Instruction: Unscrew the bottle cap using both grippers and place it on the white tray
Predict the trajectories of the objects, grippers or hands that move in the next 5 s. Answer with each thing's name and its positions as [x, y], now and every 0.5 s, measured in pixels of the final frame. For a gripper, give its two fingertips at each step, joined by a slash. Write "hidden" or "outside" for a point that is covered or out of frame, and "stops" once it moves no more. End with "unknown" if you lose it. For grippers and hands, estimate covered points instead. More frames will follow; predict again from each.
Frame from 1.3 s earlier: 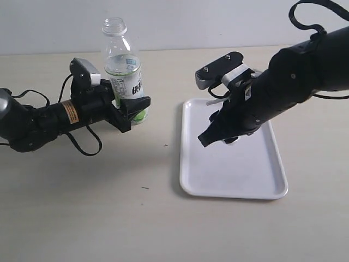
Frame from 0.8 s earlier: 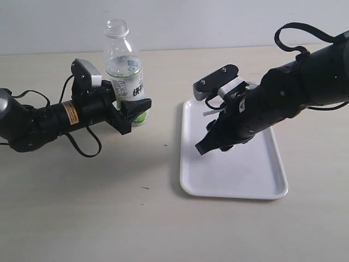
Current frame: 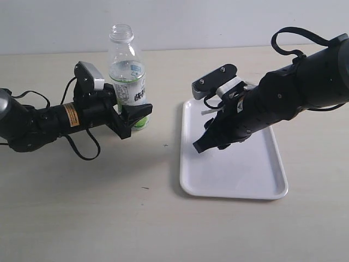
clear plastic bottle with lime label: [129, 80] [130, 84] [128, 85] [128, 85] [131, 87] [134, 90] stops
white bottle cap: hidden hidden hidden hidden [230, 152] [231, 153] [232, 154] [233, 156] [232, 159] [230, 162] [230, 162]
robot's left gripper: [140, 90]/[154, 106] [141, 94]/[155, 110] [140, 93]/[156, 112] [131, 93]/[147, 116] [127, 105]/[138, 128] [115, 109]/[121, 128] [98, 105]/[104, 115] [101, 109]/[101, 109] [100, 107]/[100, 107] [79, 73]/[79, 74] outside
robot's right gripper: [204, 142]/[220, 130] [204, 141]/[220, 130] [204, 141]/[220, 130] [206, 145]/[222, 133] [211, 153]/[227, 140] [213, 156]/[229, 143] [212, 154]/[228, 141] [214, 158]/[229, 145] [214, 160]/[231, 146] [211, 156]/[238, 135] [264, 107]/[265, 107]

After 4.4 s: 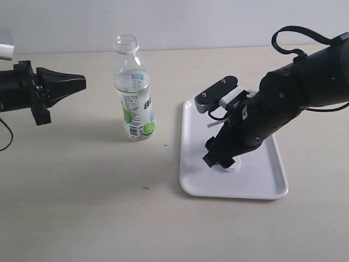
robot's left gripper: [88, 81]/[88, 81] [11, 74]/[12, 74] outside outside outside outside outside stops
robot's right gripper: [210, 162]/[236, 140] [247, 112]/[250, 110] [324, 116]/[324, 116] [328, 132]/[328, 132] [328, 131]/[328, 131] [328, 131]/[328, 131] [328, 132]/[328, 132] [328, 131]/[328, 131] outside outside outside

